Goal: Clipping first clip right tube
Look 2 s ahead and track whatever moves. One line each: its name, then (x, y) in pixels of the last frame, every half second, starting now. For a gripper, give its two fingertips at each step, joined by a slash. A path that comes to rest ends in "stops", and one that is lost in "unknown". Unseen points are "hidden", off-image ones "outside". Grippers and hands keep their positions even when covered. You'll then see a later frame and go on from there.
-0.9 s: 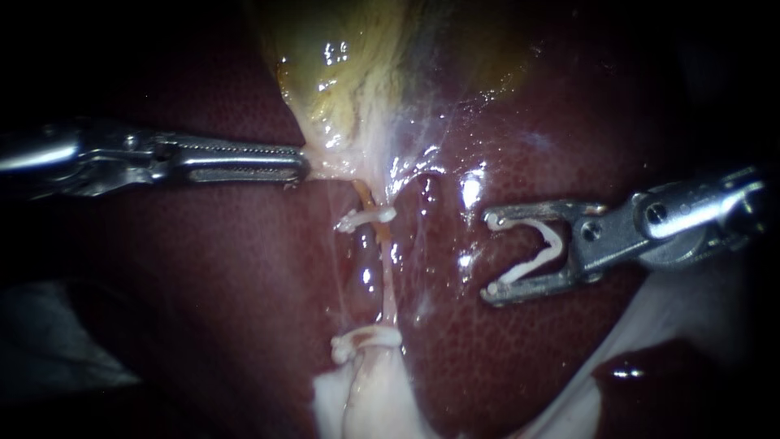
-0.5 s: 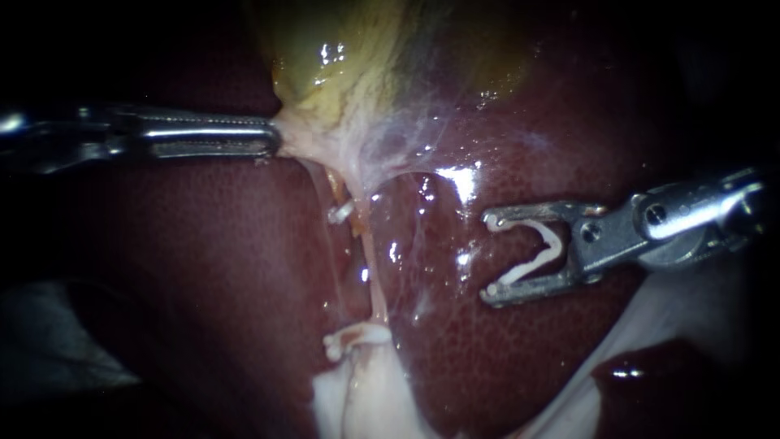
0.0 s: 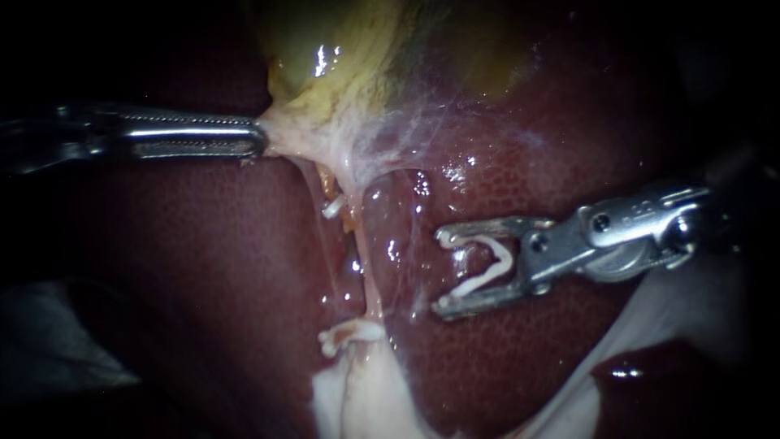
white surgical clip: (478, 268) (410, 295) (371, 322) (366, 343) (364, 345)
right gripper: (438, 235)/(435, 310) (377, 268)/(367, 330) (338, 299)/(328, 354) (326, 328)/(333, 375) (327, 344)/(328, 361)

